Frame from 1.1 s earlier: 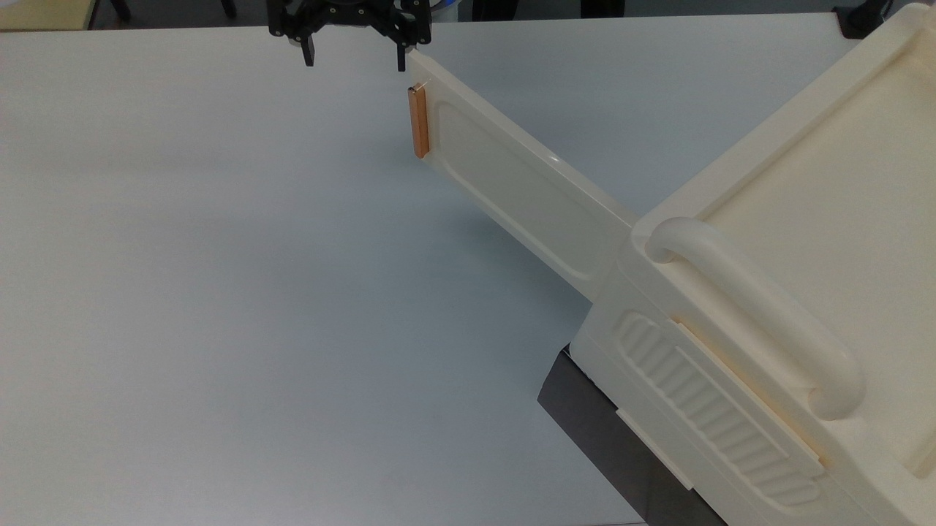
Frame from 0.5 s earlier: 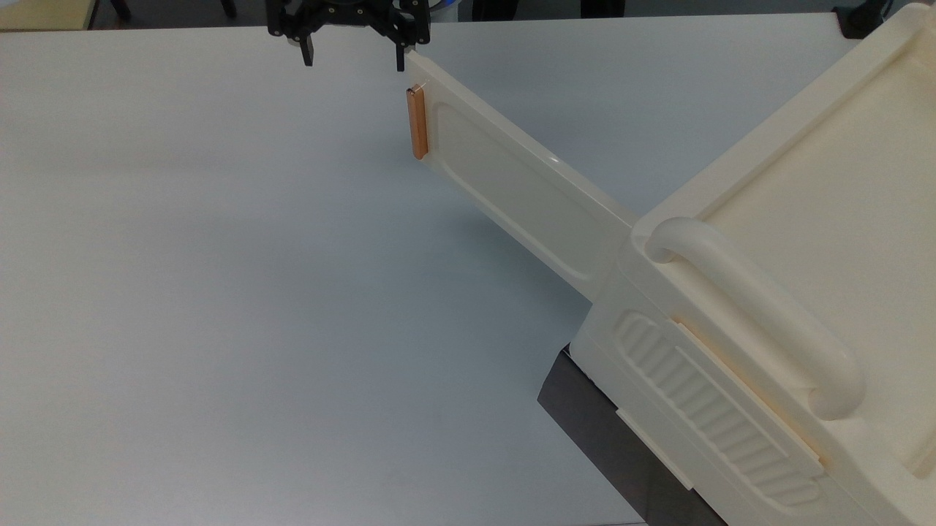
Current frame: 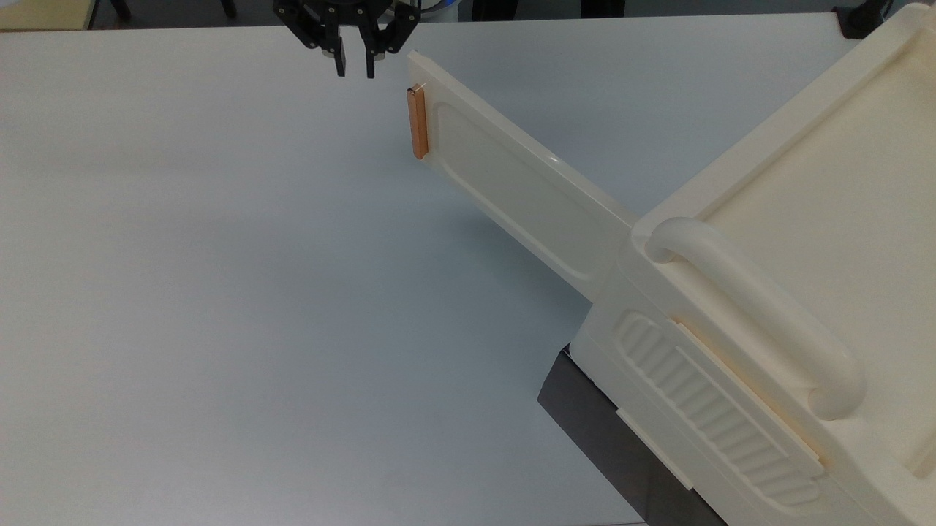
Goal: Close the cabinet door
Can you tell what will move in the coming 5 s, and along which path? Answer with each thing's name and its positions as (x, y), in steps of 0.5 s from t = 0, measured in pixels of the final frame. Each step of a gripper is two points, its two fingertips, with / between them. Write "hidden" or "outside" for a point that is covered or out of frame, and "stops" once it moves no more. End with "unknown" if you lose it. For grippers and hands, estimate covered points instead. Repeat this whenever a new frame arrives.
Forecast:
white cabinet door with orange handle: (516, 181) (516, 181) (516, 181) (516, 181) (519, 180) (580, 163) (665, 148) (706, 158) hidden hidden hidden
gripper: (344, 68)/(371, 69) (356, 69)/(357, 69) (321, 61)/(321, 61) (305, 113)/(306, 113) (358, 136)/(359, 136) (551, 111)/(552, 111) (558, 109)/(558, 108) (680, 117)/(681, 117) (727, 157)/(728, 156) (689, 169)/(690, 169) (504, 147)/(505, 147)

